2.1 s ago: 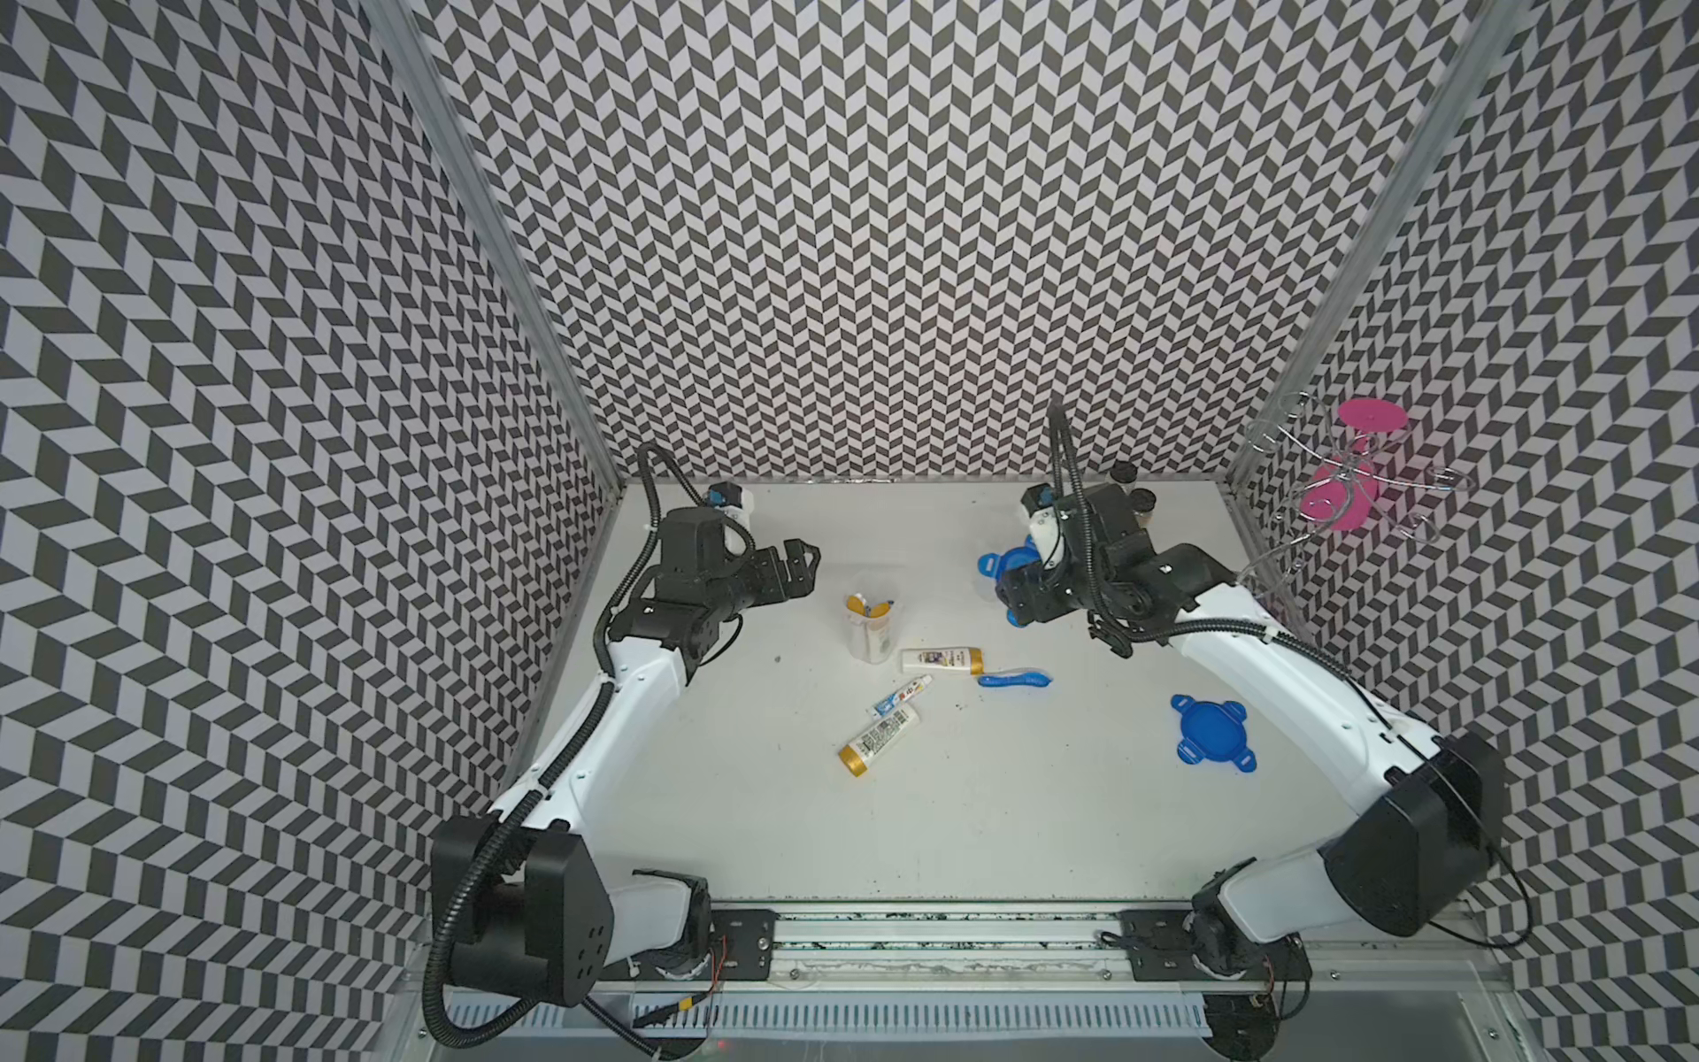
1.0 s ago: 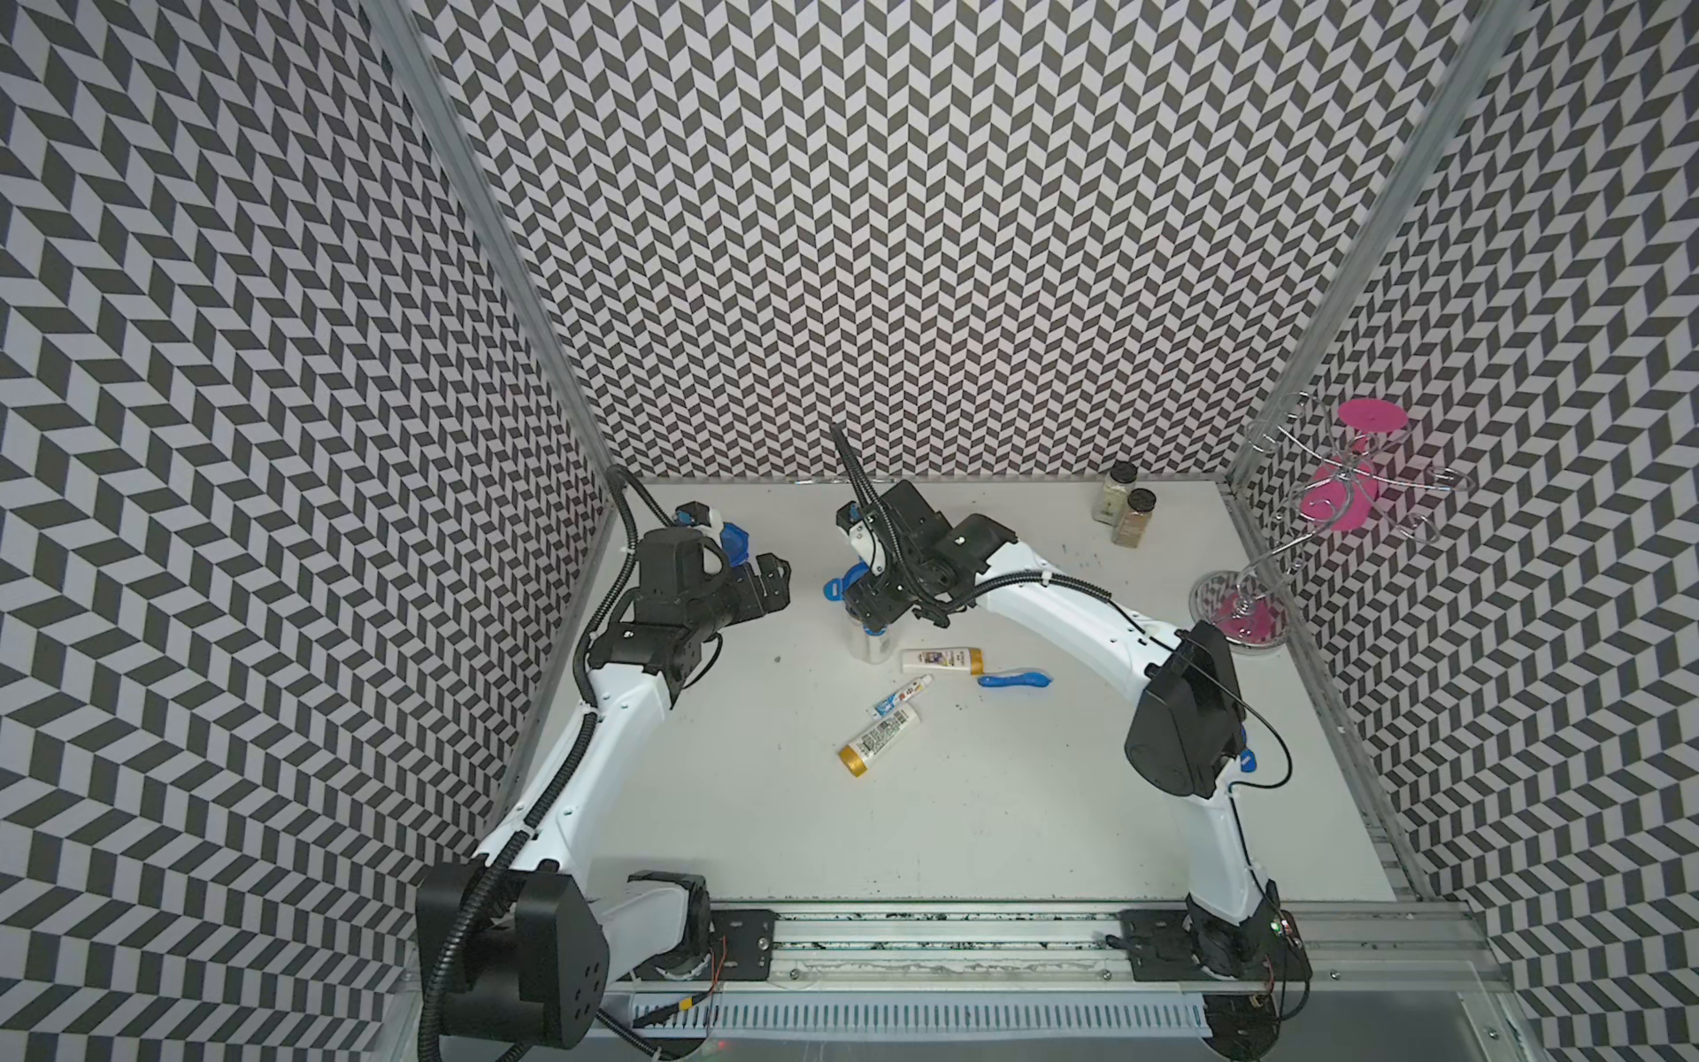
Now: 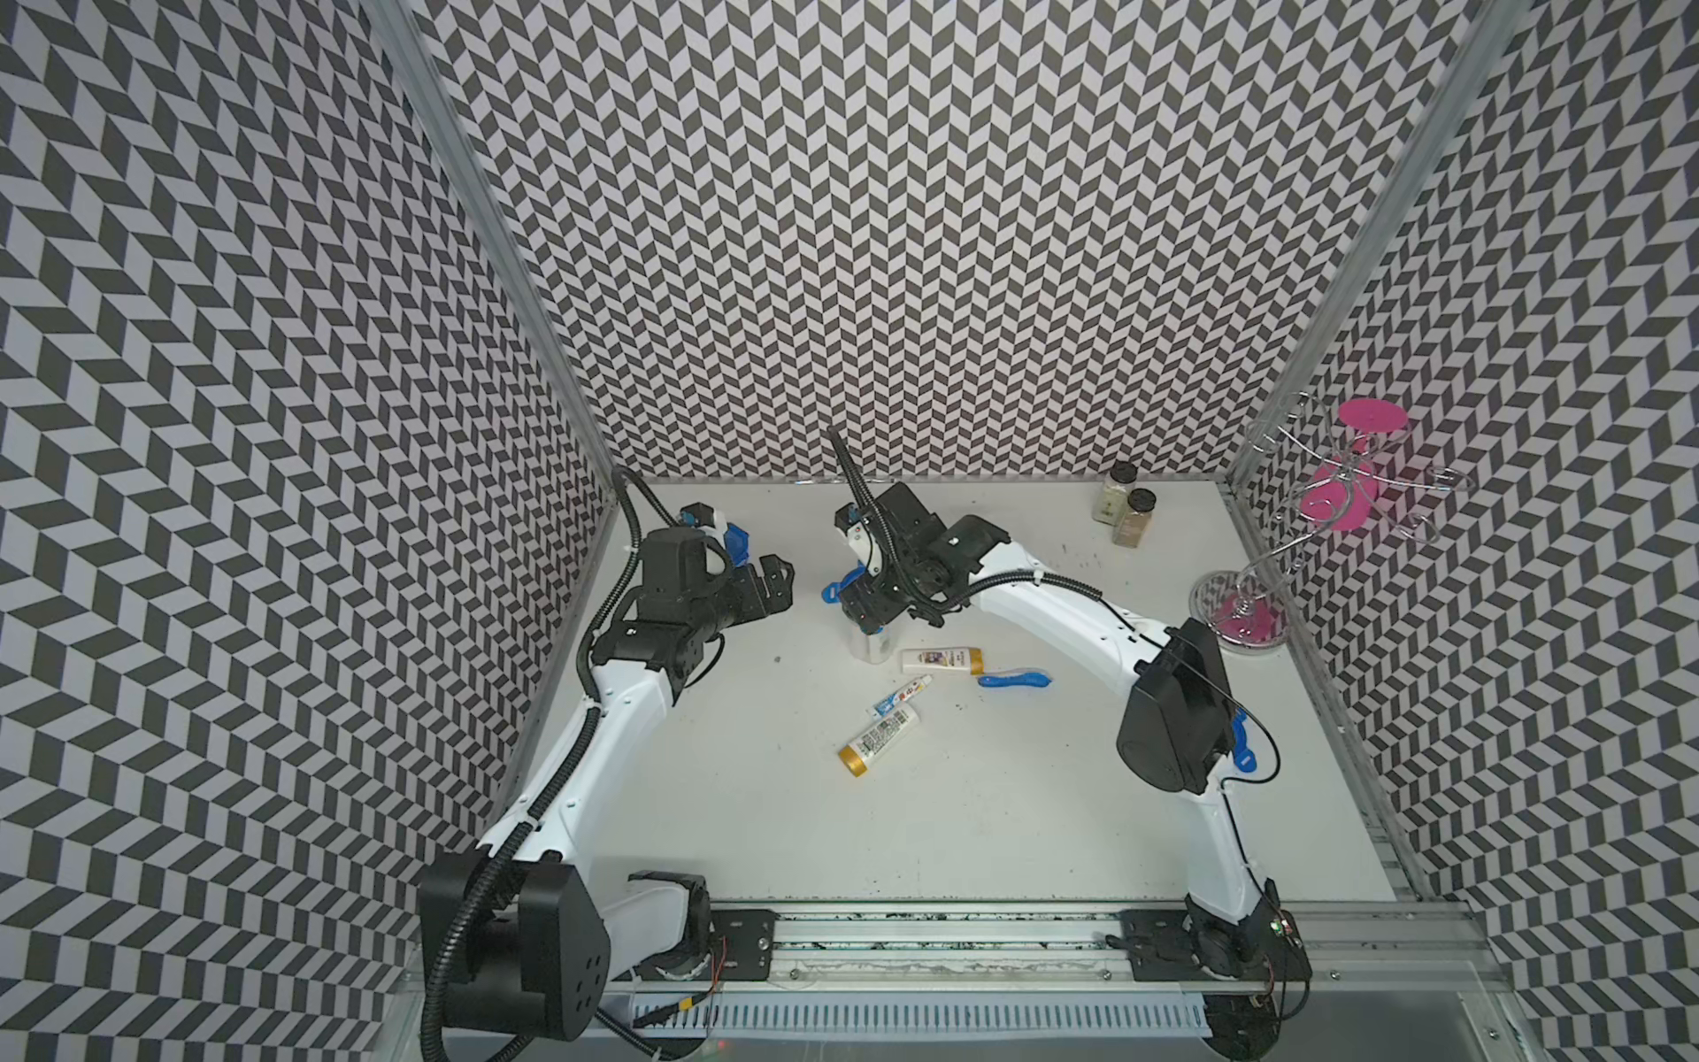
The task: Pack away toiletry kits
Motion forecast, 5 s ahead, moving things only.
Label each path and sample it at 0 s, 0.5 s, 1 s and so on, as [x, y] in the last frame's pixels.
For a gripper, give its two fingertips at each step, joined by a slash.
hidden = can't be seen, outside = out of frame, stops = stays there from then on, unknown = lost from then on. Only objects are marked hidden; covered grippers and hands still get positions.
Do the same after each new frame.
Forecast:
robot's left gripper: [730, 586]/[790, 569] [741, 579]/[801, 564] [762, 583]/[821, 573] [784, 613]/[839, 609] [783, 625]/[839, 621] [782, 614]/[838, 611] [782, 605]/[836, 602] [770, 594]/[830, 592] [802, 588]/[862, 588] stops
robot's right gripper: [848, 610]/[893, 573] [844, 611]/[893, 574] [852, 594]/[903, 563] [899, 541]/[945, 523] [900, 563]/[940, 544] [906, 579]/[944, 560] [912, 584]/[950, 565] [919, 571]/[959, 550] [919, 587]/[954, 567] [913, 590]/[947, 572] [913, 599]/[946, 581]

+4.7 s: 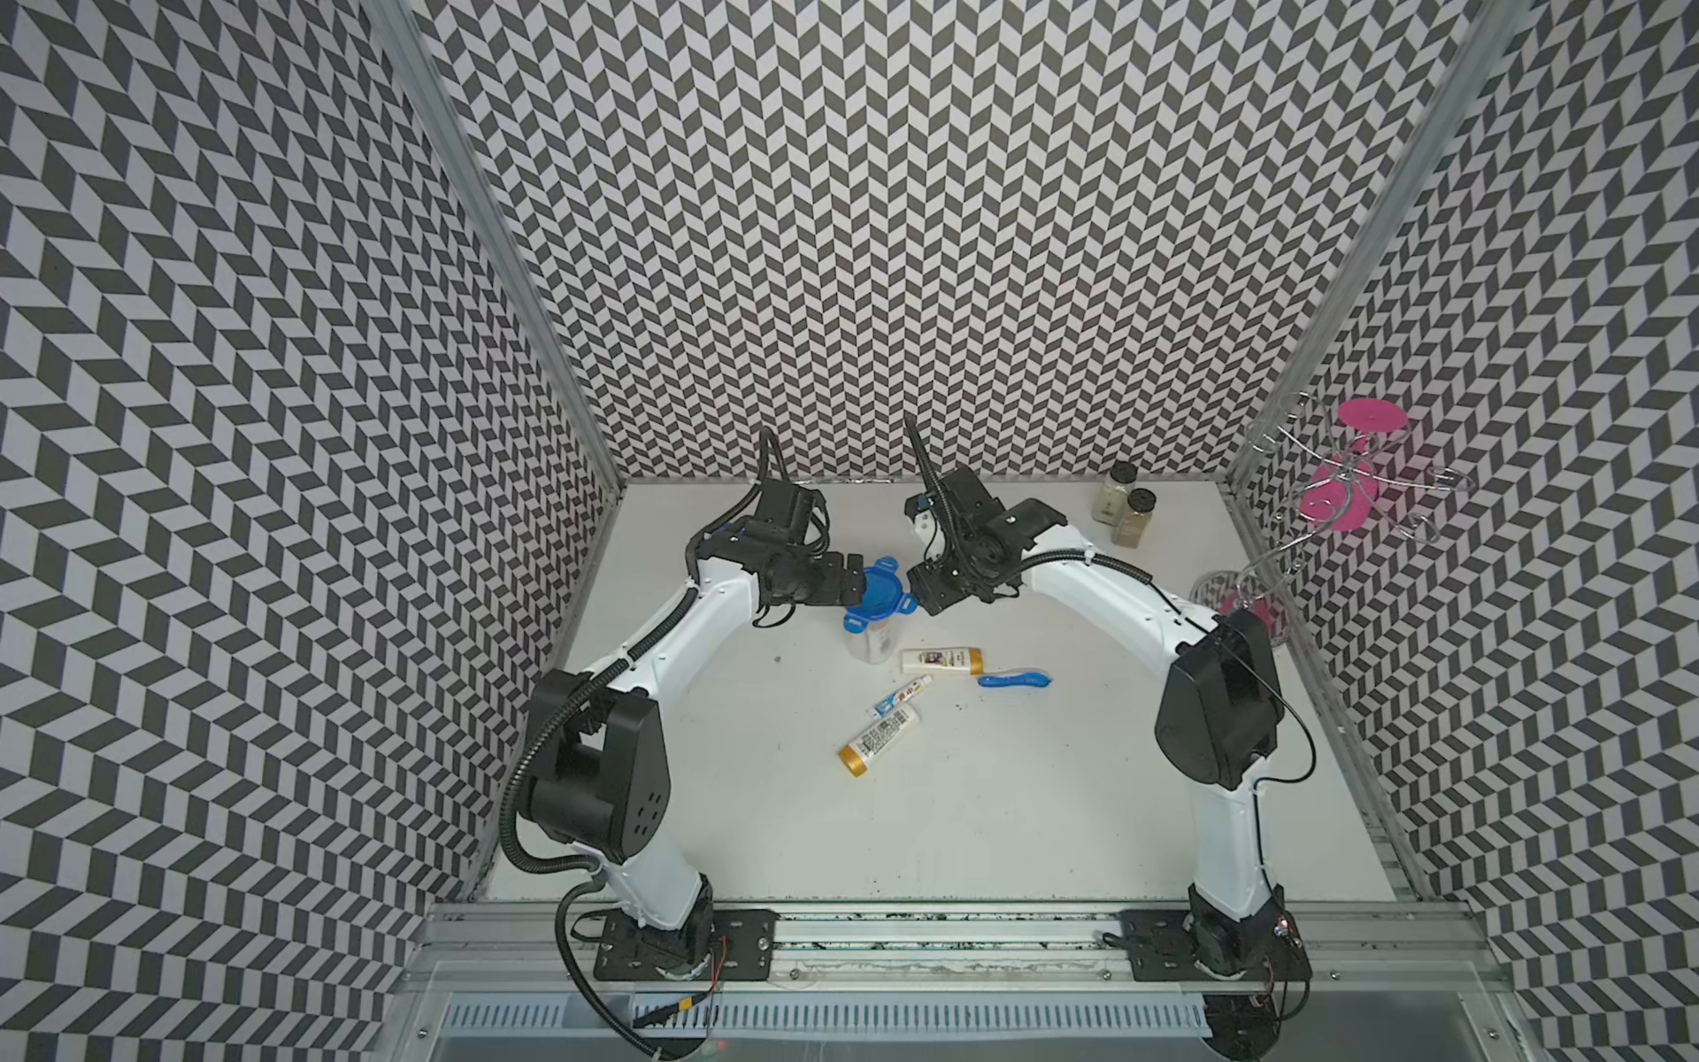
robot's left gripper: [806, 586]/[864, 585] [808, 576]/[866, 576] [809, 568]/[867, 567] [816, 550]/[863, 554] [833, 563]/[866, 565] [829, 576]/[863, 578] [820, 569]/[863, 570] [838, 580]/[872, 580] [850, 584]/[876, 577] [846, 590]/[873, 578] [829, 576]/[864, 575]
robot's right gripper: [914, 597]/[948, 578] [913, 600]/[946, 582] [914, 601]/[947, 583] [907, 571]/[940, 554] [882, 590]/[913, 574] stops

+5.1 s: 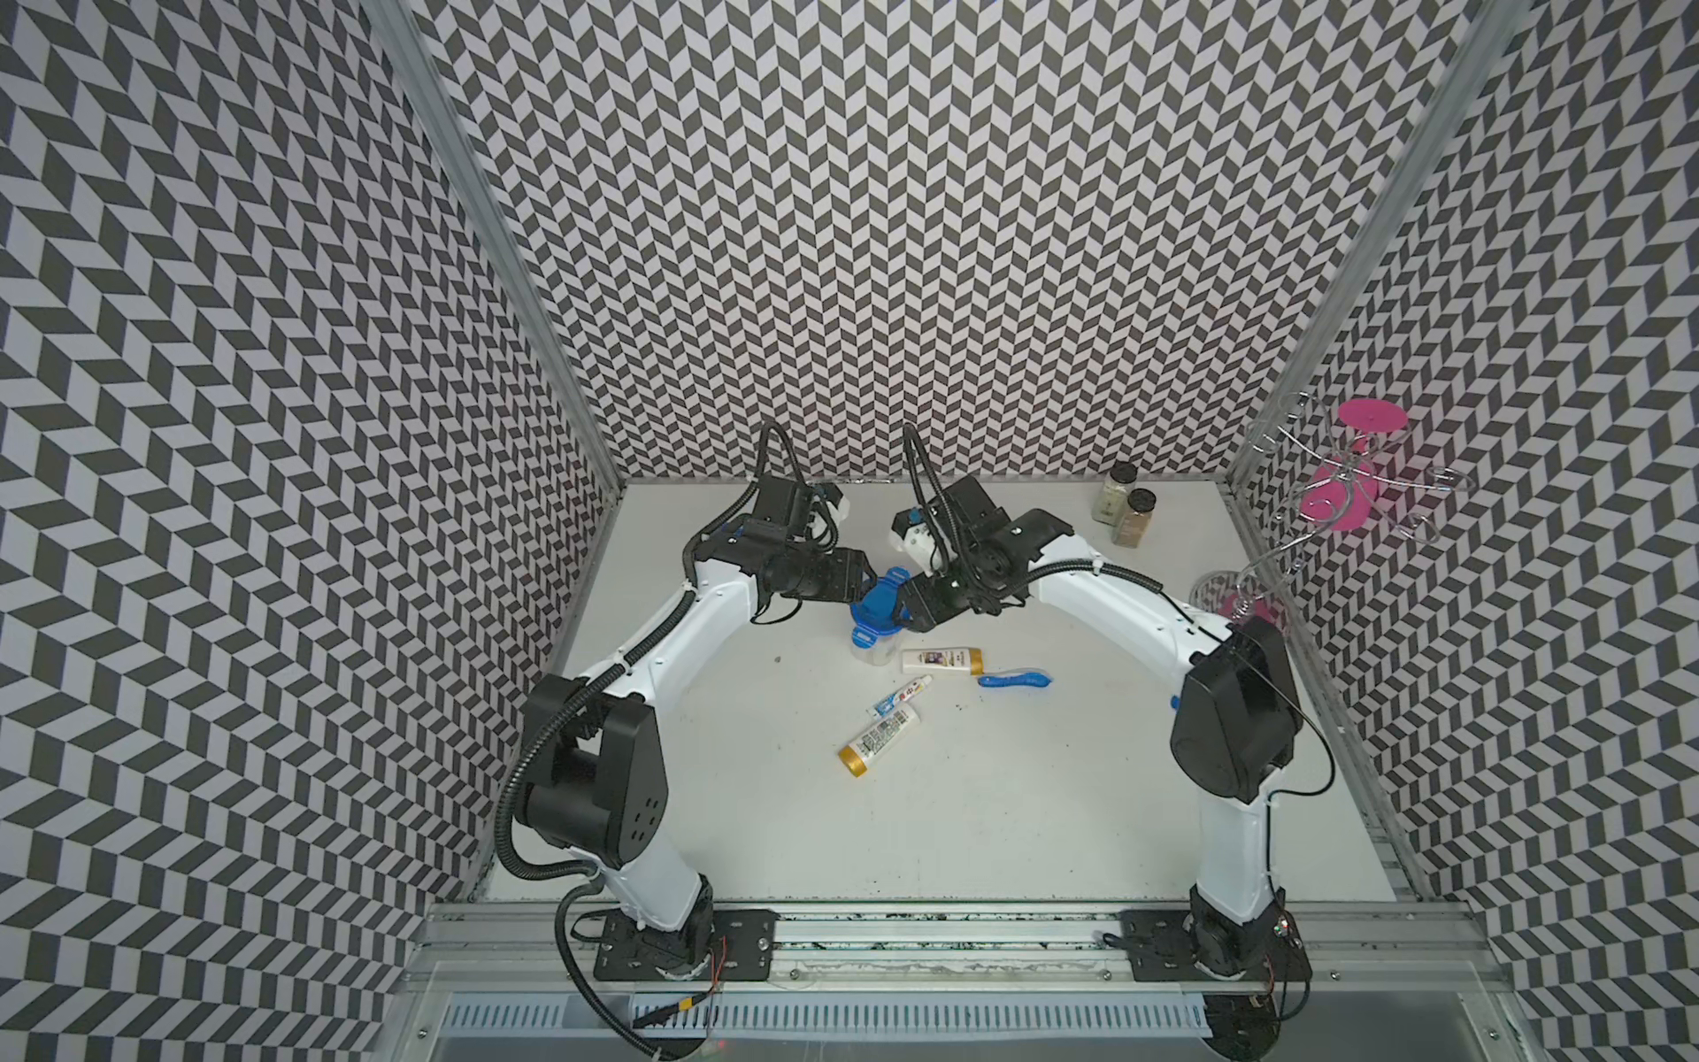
robot's left gripper: [840, 578]/[875, 580] [839, 583]/[878, 588] [817, 586]/[864, 588] [836, 617]/[876, 617] [846, 616]/[883, 614] [848, 616]/[883, 612] [839, 611]/[872, 607] [828, 587]/[868, 591] [818, 603]/[870, 609] [819, 635]/[879, 641] [782, 644]/[841, 645]
robot's right gripper: [897, 616]/[924, 603] [909, 606]/[934, 595] [907, 586]/[933, 575] [905, 588]/[929, 577] [914, 607]/[937, 596] [908, 618]/[929, 609] [911, 610]/[931, 600] [891, 528]/[912, 519] [885, 554]/[906, 546] [860, 557]/[881, 548] [869, 573]/[889, 564]

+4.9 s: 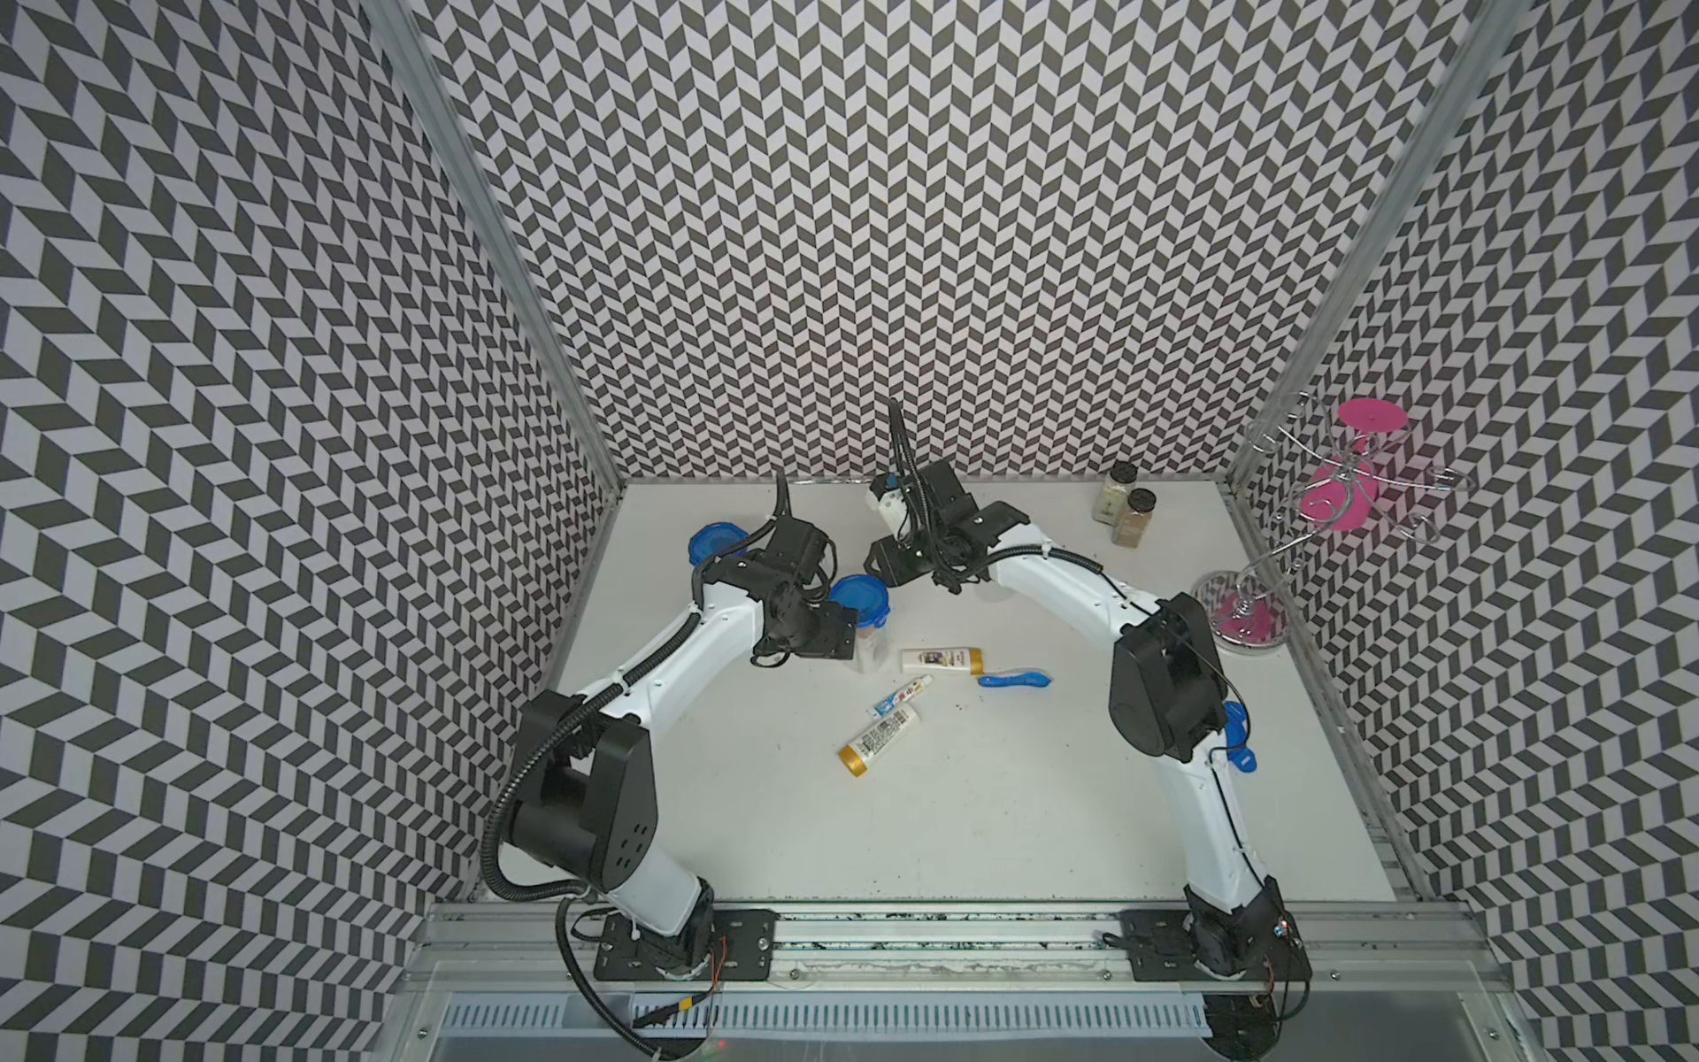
robot's left gripper: [790, 642]/[849, 644] [766, 647]/[825, 647] [773, 616]/[820, 607] [809, 610]/[848, 601] [814, 621]/[851, 612] [824, 619]/[859, 611] [828, 618]/[861, 608] [818, 611]/[866, 600] [813, 580]/[877, 580] [823, 597]/[888, 605] [827, 602]/[880, 609]
robot's right gripper: [865, 567]/[886, 558] [884, 583]/[905, 574] [906, 575]/[926, 567] [897, 592]/[915, 585] [891, 602]/[908, 594] [884, 604]/[900, 596] [882, 622]/[897, 614] [884, 617]/[899, 610] [921, 612]/[956, 596] [937, 608]/[982, 591] [948, 586]/[996, 571]

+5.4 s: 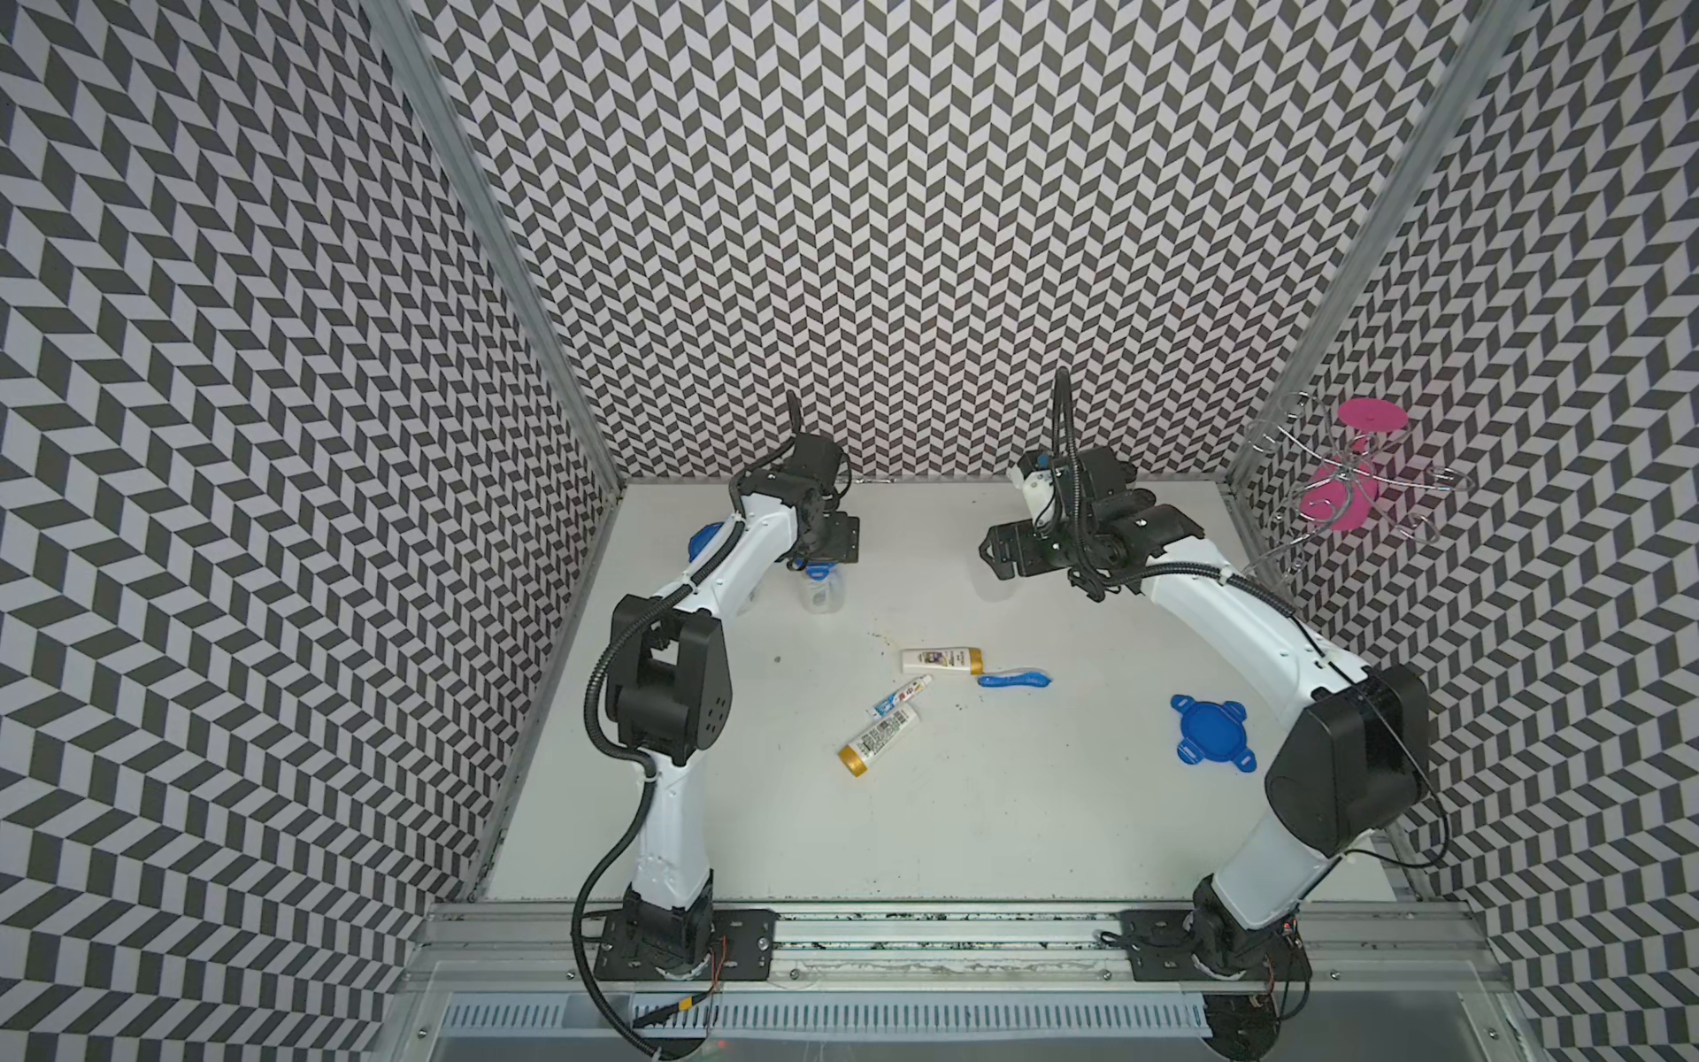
empty clear container: [998, 566] [998, 566] [998, 566] [972, 557] [941, 567] [937, 573] [937, 566] [949, 551] [983, 560] [1009, 611] [1011, 610]
robot's left gripper: [794, 549]/[847, 550] [794, 528]/[855, 529] [788, 533]/[851, 534] [769, 536]/[837, 538] [783, 551]/[849, 552] [787, 552]/[853, 553] [790, 556]/[855, 555] [790, 562]/[855, 560] [790, 570]/[855, 569] [839, 610]/[900, 628] [840, 681]/[900, 703]
robot's right gripper: [983, 551]/[1037, 539] [989, 555]/[1039, 549] [993, 527]/[1035, 525] [993, 526]/[1017, 525] [985, 545]/[1010, 543] [961, 564]/[998, 562] [949, 575]/[967, 573] [946, 575]/[950, 574] [1002, 565]/[1005, 564] [1000, 608]/[1002, 607] [1000, 617]/[1003, 616]

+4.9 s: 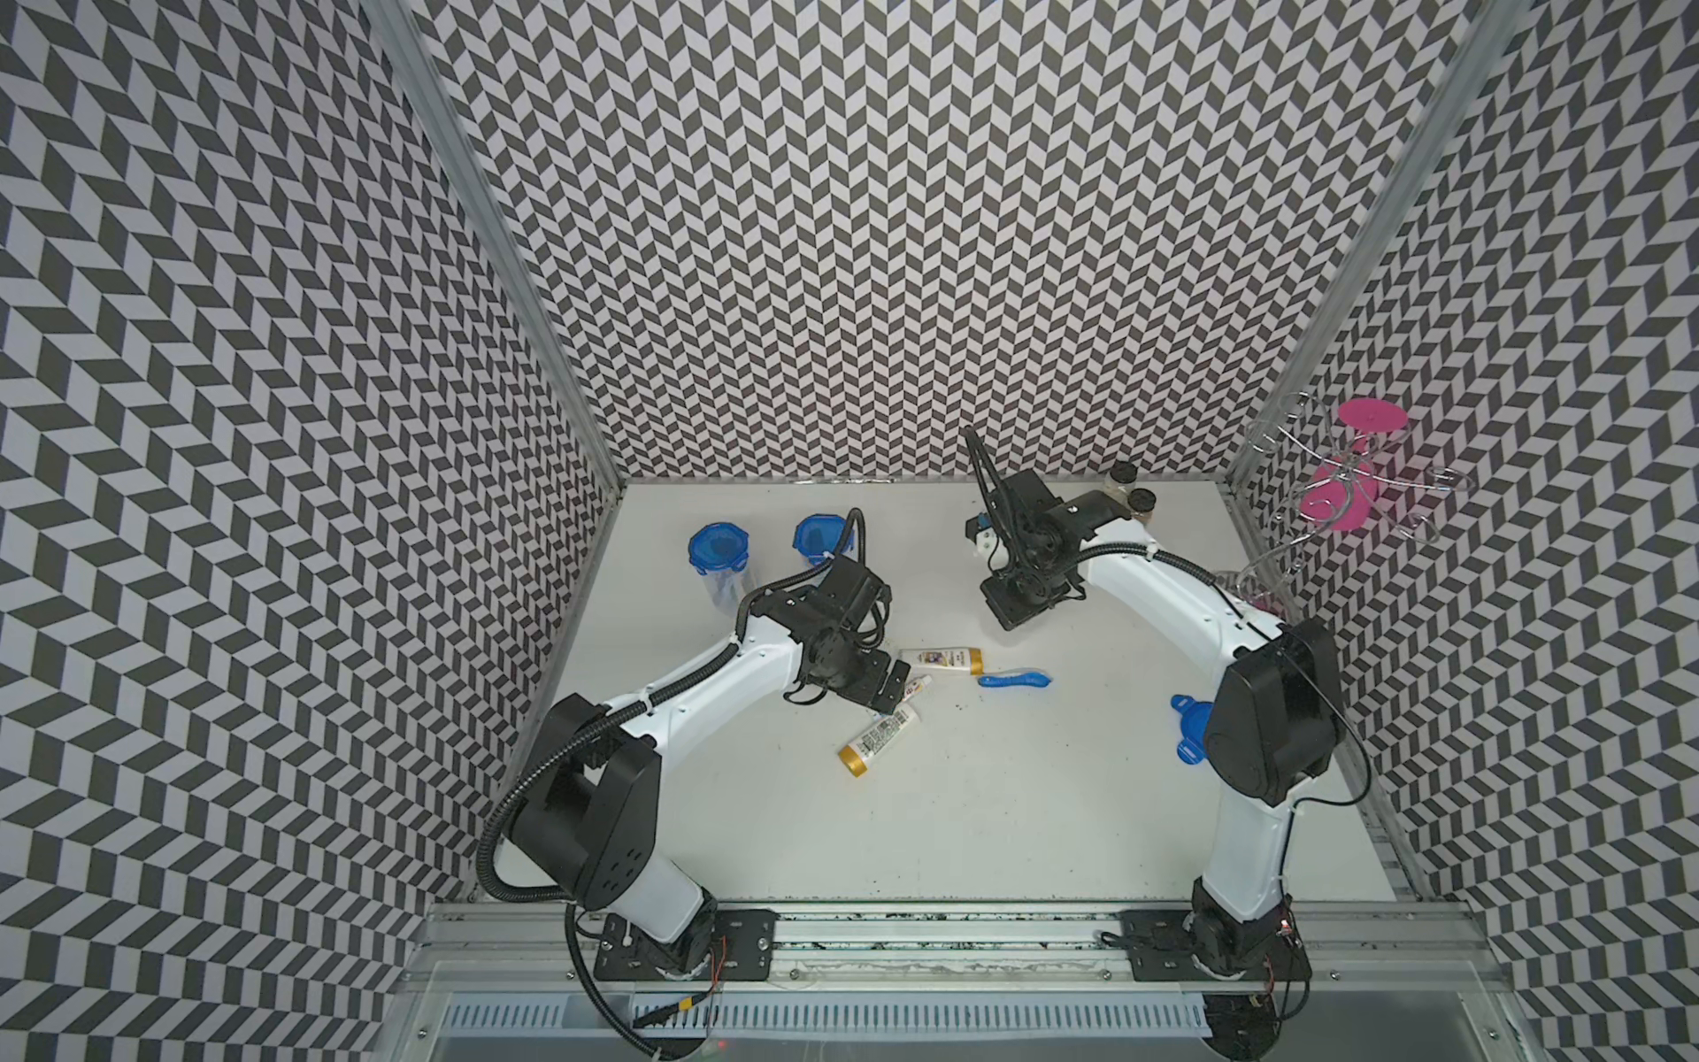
white tube with yellow cap: [876, 738] [876, 738] [876, 738] [876, 738] [912, 744] [937, 727] [936, 727] [933, 725] [929, 722] [950, 652] [958, 621]
robot's left gripper: [841, 675]/[901, 697] [844, 681]/[904, 703] [842, 691]/[902, 715] [840, 731]/[900, 756] [912, 760]/[965, 784] [934, 705]/[981, 734] [916, 698]/[958, 726] [915, 723]/[945, 747] [921, 734]/[931, 742] [946, 651]/[957, 659] [958, 639]/[969, 647]
robot's right gripper: [1000, 616]/[1002, 614] [992, 614]/[1008, 605] [980, 604]/[1019, 584] [972, 578]/[1022, 556] [1034, 568]/[1090, 559] [1077, 575]/[1134, 580] [1076, 584]/[1131, 590] [1073, 584]/[1127, 590] [1064, 591]/[1114, 598] [982, 648]/[1015, 643] [960, 623]/[978, 624]

